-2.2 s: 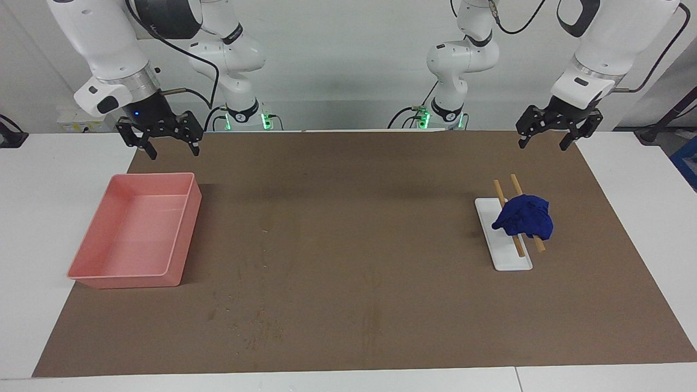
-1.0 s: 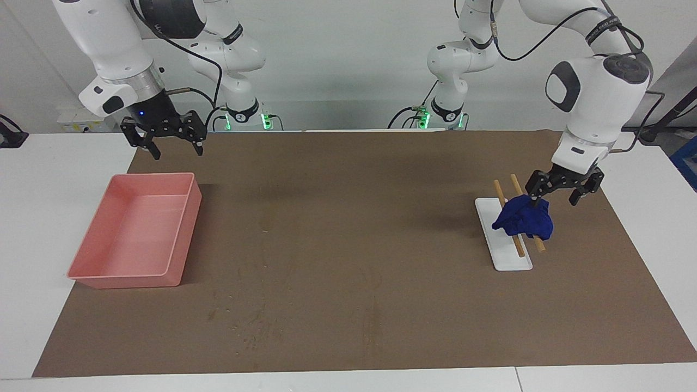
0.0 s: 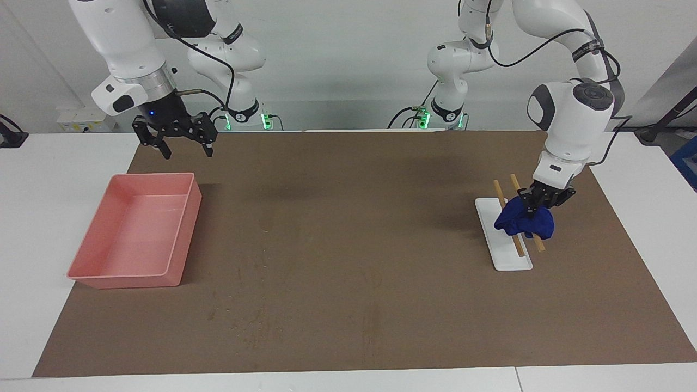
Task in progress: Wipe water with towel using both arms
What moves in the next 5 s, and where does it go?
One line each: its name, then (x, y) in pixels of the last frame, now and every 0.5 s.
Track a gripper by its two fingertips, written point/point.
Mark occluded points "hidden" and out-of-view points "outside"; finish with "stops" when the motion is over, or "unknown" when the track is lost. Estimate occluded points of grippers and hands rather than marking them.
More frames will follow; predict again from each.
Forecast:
blue towel: (525, 218) (503, 201) (451, 180) (402, 169) (363, 167) (346, 166) (340, 166) (340, 167) (339, 166) (318, 168) (270, 182)
robot's left gripper: (531, 217)/(541, 216) (511, 202)/(516, 200) (466, 184)/(466, 180) (418, 164)/(418, 160) (361, 168)/(362, 165) (344, 161)/(345, 159) (346, 163)/(346, 160) (346, 164)/(346, 161) (353, 167)/(352, 161) (388, 180)/(404, 173) (445, 190)/(477, 187)
robot's right gripper: (170, 157)/(209, 155) (207, 155)/(235, 157) (253, 164)/(263, 173) (308, 168)/(312, 184) (335, 170)/(336, 187) (342, 176)/(344, 194) (347, 182)/(349, 193) (349, 188)/(349, 190) (351, 186)/(352, 188) (322, 183)/(324, 184) (273, 194)/(277, 194)

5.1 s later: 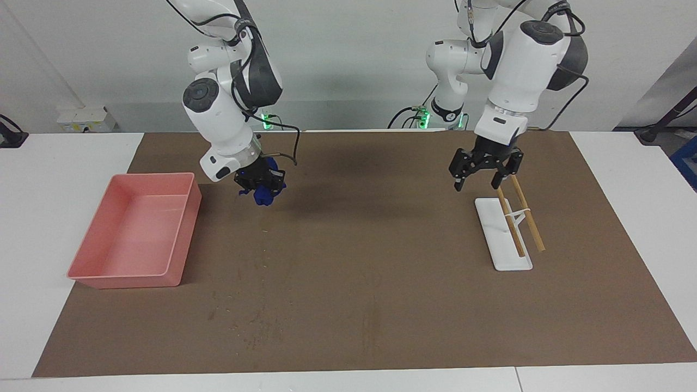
blue towel: (262, 184) (265, 190) (269, 195) (272, 201) (274, 204) (275, 207) (275, 211) (269, 218) (270, 216) (270, 208) (271, 205)
robot's left gripper: (456, 189)/(490, 187) (514, 157)/(552, 160) (512, 141)/(550, 144) stops
robot's right gripper: (271, 196)/(275, 196) (272, 198)/(275, 198) (272, 204)/(276, 204) (278, 219)/(280, 219) (279, 220)/(279, 220) (279, 220)/(279, 220) (279, 222)/(279, 222) (270, 224)/(270, 224) (271, 225)/(271, 225) (266, 210)/(266, 210) (267, 209)/(267, 209)

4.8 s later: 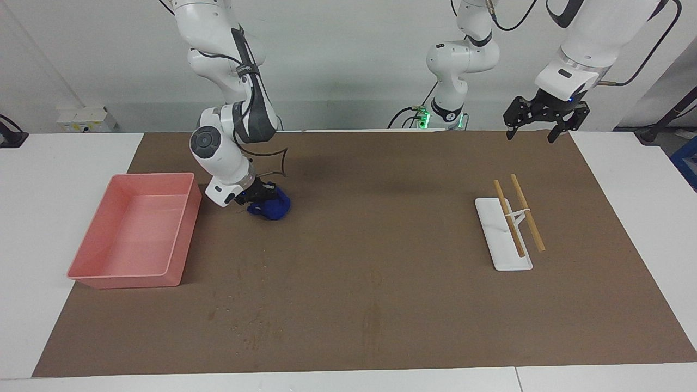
blue towel: (269, 203) (272, 208) (269, 218) (265, 227) (258, 235) (251, 240) (245, 236) (224, 218) (189, 204) (164, 196) (145, 197)
robot's right gripper: (265, 204)/(265, 204) (270, 219)/(270, 219) (263, 235)/(263, 235) (259, 238)/(259, 238) (248, 238)/(248, 238) (242, 230)/(242, 230) (231, 217)/(231, 217) (208, 195)/(208, 195) (173, 181)/(173, 181) (115, 166)/(115, 166) (108, 170)/(110, 170)

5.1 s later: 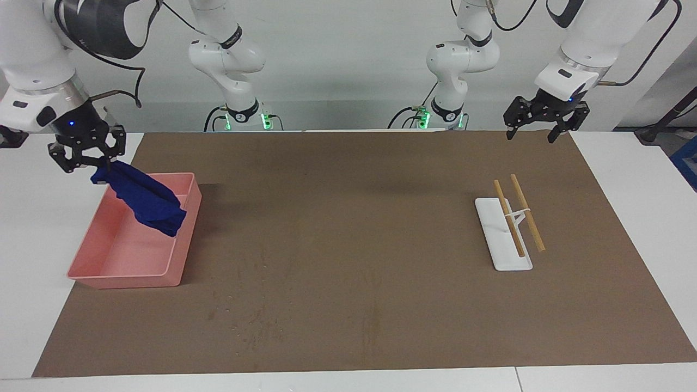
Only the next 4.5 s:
blue towel: (143, 197) (146, 214) (156, 234) stops
robot's right gripper: (107, 171)/(109, 170) (86, 174)/(116, 165) (86, 171)/(132, 156) (129, 146)/(174, 138) (150, 137)/(191, 133) (164, 141)/(203, 143) (164, 144)/(203, 145) (168, 145)/(207, 145) (160, 151)/(200, 151) (160, 152)/(201, 152)

